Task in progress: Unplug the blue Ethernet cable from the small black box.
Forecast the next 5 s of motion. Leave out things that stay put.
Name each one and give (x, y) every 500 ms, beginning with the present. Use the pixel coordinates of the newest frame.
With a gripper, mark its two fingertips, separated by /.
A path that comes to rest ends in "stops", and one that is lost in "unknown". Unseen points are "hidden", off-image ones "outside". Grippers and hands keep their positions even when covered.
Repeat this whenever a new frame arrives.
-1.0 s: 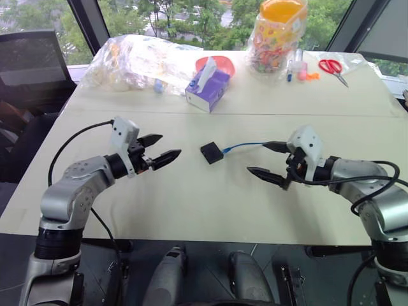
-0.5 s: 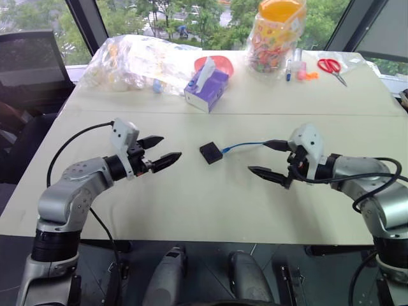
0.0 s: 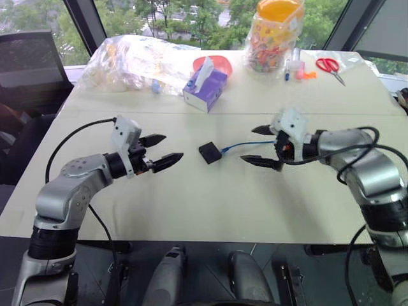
small black box: (211, 153) (208, 153) (209, 142) (209, 132) (211, 127) (208, 129) (204, 134) (199, 138) (194, 141) stops
blue Ethernet cable: (298, 147) (296, 146) (296, 145) (297, 144) (301, 150) (299, 156) (296, 159) (293, 161) (290, 163) (289, 166) (287, 169)
left gripper: (167, 136)/(184, 154) (166, 137)/(184, 154) (168, 135)/(187, 152) (171, 134)/(189, 150) (180, 131)/(197, 146) (191, 129)/(207, 146) (196, 130)/(207, 147) (196, 135)/(201, 148) (195, 139)/(196, 150) stops
right gripper: (251, 131)/(240, 157) (222, 128)/(223, 153) (222, 128)/(222, 145) (221, 128)/(221, 137) (221, 129)/(221, 133) (220, 129)/(218, 134) (221, 132)/(219, 140) (226, 133)/(221, 148) (231, 135)/(223, 156) (217, 143)/(212, 161) (212, 147)/(208, 156)

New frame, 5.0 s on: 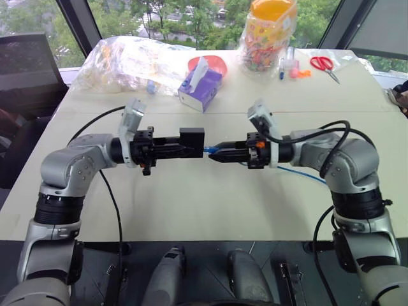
small black box: (192, 143) (193, 144) (193, 145) (194, 145) (194, 145) (194, 145) (190, 146) (192, 144) (213, 142) (213, 139) (211, 143)
blue Ethernet cable: (287, 169) (287, 170) (287, 170) (287, 170) (287, 170) (287, 170) (288, 170) (293, 168) (293, 173) stops
left gripper: (194, 140)/(194, 150) (194, 142)/(196, 151) (195, 142)/(196, 152) (196, 142)/(197, 152) (196, 142)/(198, 152) (196, 142)/(198, 152) (192, 143)/(193, 152) (194, 142)/(195, 151) (212, 141)/(215, 149) (212, 138)/(216, 144) (201, 139)/(213, 154)
right gripper: (212, 147)/(208, 156) (210, 148)/(207, 157) (207, 149)/(206, 155) (207, 149)/(206, 155) (208, 149)/(207, 156) (209, 149)/(207, 155) (221, 144)/(220, 148) (254, 127)/(252, 130) (273, 122)/(271, 125) (289, 108)/(271, 110) (292, 107)/(266, 114)

